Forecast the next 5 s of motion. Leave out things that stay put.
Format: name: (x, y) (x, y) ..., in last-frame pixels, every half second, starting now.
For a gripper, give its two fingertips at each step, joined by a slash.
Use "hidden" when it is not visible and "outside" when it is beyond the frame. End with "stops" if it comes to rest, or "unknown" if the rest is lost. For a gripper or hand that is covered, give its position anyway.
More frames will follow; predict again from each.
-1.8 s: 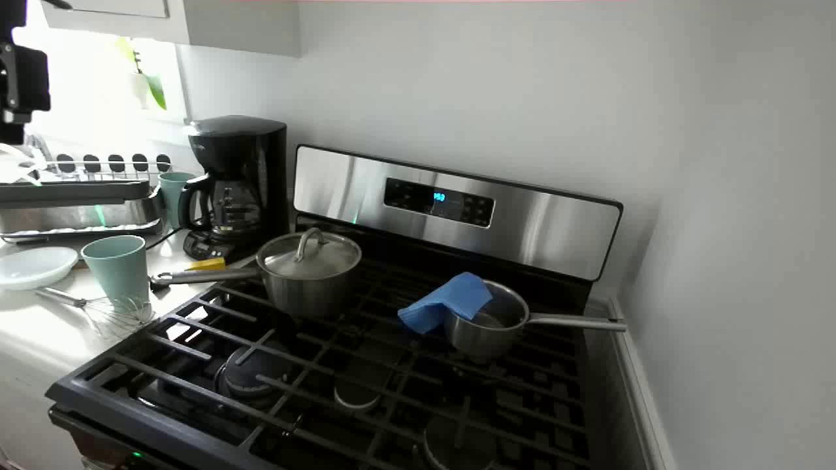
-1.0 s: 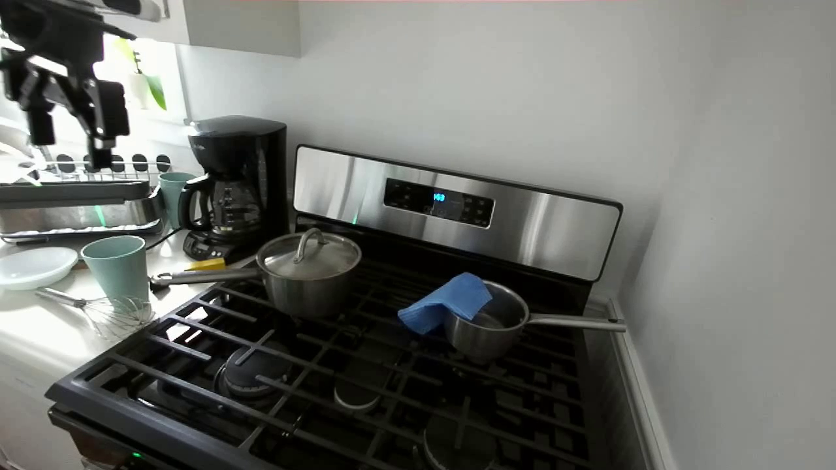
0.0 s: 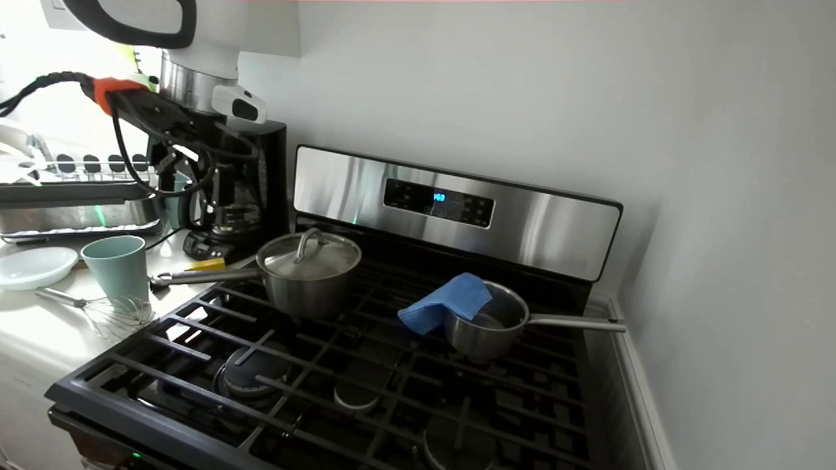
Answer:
steel pot lid: (310, 255) (310, 255) (310, 255) (310, 255) (310, 255) (310, 255) (310, 253) (312, 247) (318, 237) (325, 231) (329, 236)
gripper: (207, 224)/(168, 200) (246, 236)/(211, 213) (299, 248)/(262, 223) (312, 252)/(279, 224) (312, 251)/(291, 230) (310, 247)/(304, 241) (309, 246)/(304, 241) (312, 240)/(307, 235) (320, 228)/(315, 223) (325, 223)/(321, 218) (326, 226)/(322, 221)

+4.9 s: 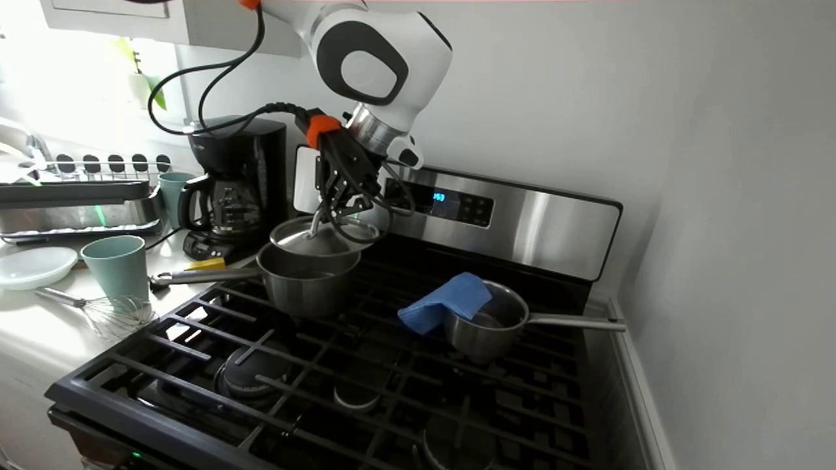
steel pot lid: (324, 232) (342, 246) (357, 266) (367, 303) (388, 340) (405, 366) (415, 385) (423, 401) stops
gripper: (325, 225)/(321, 220) (341, 233)/(337, 227) (358, 251)/(354, 244) (366, 287)/(362, 279) (396, 328)/(392, 319) (403, 354)/(400, 345) (422, 379)/(419, 370) (424, 390)/(422, 377) (446, 409)/(436, 367) (450, 380)/(430, 325) (377, 322)/(362, 271)

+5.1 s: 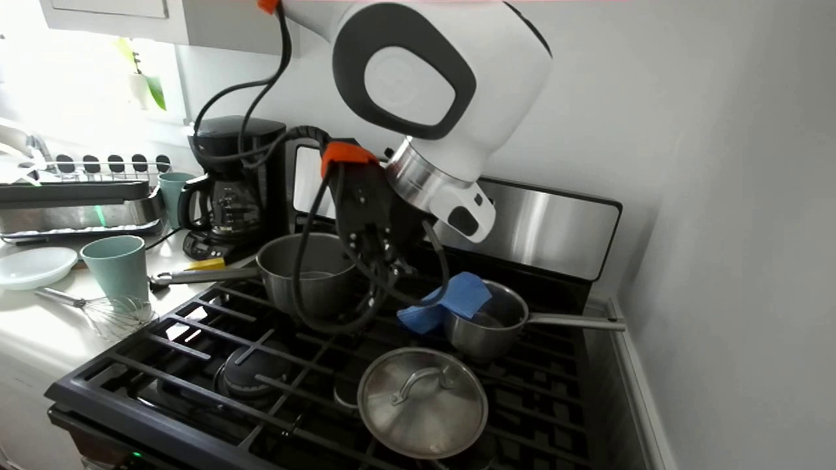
gripper: (364, 315)/(350, 265) (267, 289)/(256, 247) (205, 273)/(189, 233) (201, 269)/(180, 229) (183, 251)/(143, 217) (163, 243)/(109, 220) (159, 252)/(100, 236) (175, 255)/(119, 243) (171, 257)/(125, 249) (157, 262)/(138, 259) (149, 264)/(147, 264)

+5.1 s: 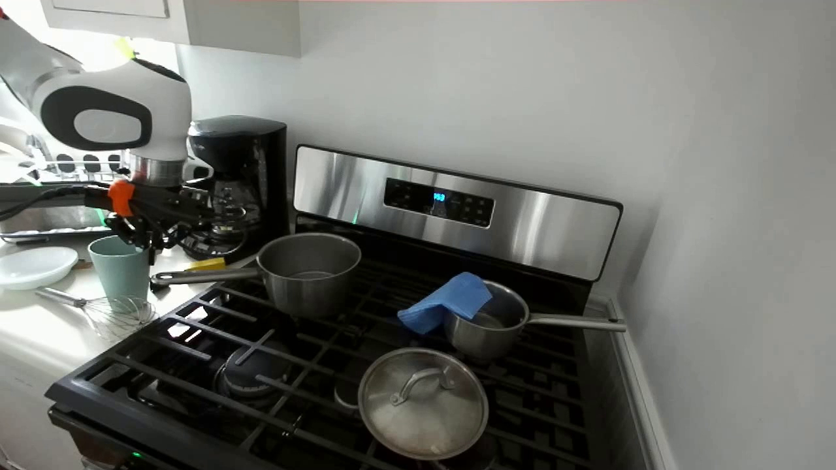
mint green cup: (123, 273) (132, 236) (140, 211) (154, 203) (192, 195) (229, 187) (274, 182) (313, 188) (335, 191) (344, 189) (352, 181)
gripper: (151, 264)/(148, 264) (161, 233)/(158, 233) (165, 198)/(162, 197) (180, 187)/(177, 187) (224, 157)/(222, 157) (258, 162)/(256, 163) (287, 157)/(285, 157) (325, 167)/(323, 168) (339, 165)/(338, 166) (344, 164)/(342, 166) (345, 159)/(344, 161)

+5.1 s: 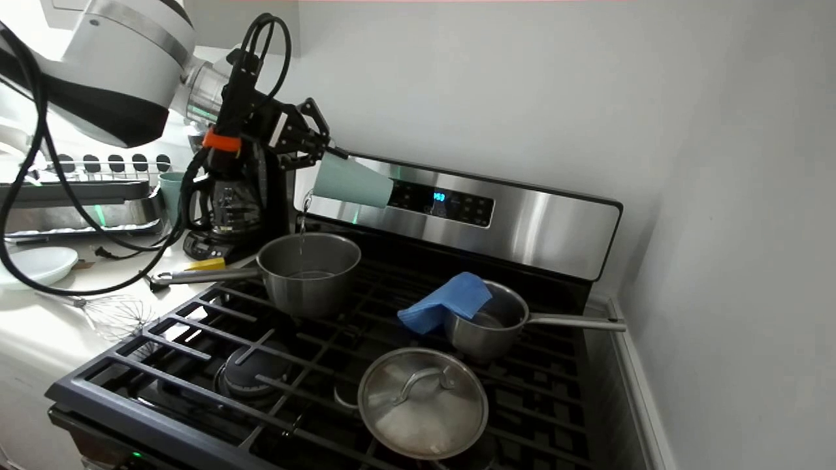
mint green cup: (353, 180) (357, 176) (358, 175) (357, 186) (344, 202) (321, 207) (268, 209) (215, 211) (171, 216) (168, 222) (165, 234)
gripper: (346, 157)/(345, 159) (347, 152)/(347, 154) (349, 151)/(348, 153) (352, 161)/(352, 164) (345, 179)/(344, 180) (334, 181)/(332, 182) (288, 175)/(286, 175) (230, 184)/(227, 184) (198, 201)/(196, 201) (198, 203)/(196, 203) (191, 220)/(189, 220)

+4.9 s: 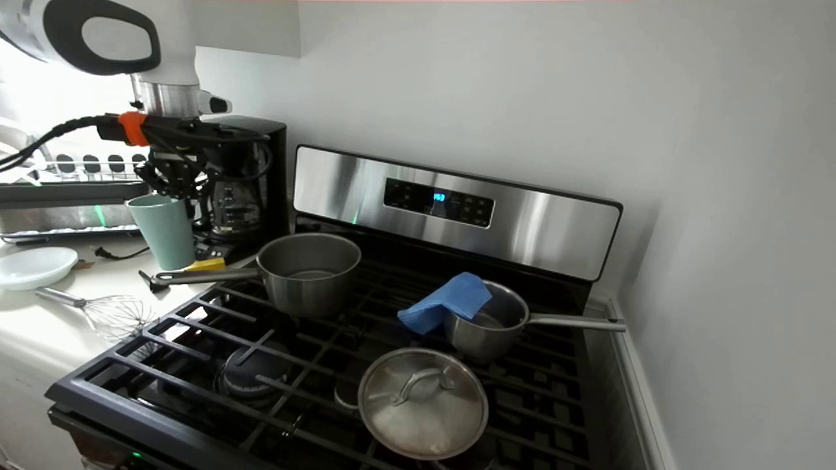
mint green cup: (163, 231) (173, 250) (177, 262) stops
large steel saucepan: (303, 274) (303, 274) (303, 274) (303, 274) (303, 274) (303, 274) (303, 274) (302, 274) (294, 278) (280, 285) (266, 292)
gripper: (191, 217)/(189, 217) (199, 237)/(196, 237) (201, 249)/(198, 250) (220, 238)/(192, 238) (252, 213)/(207, 207) (288, 238)/(252, 224) (291, 286)/(273, 262) (291, 306)/(284, 284) (293, 304)/(291, 296) (293, 308)/(293, 306) (280, 316)/(280, 314)

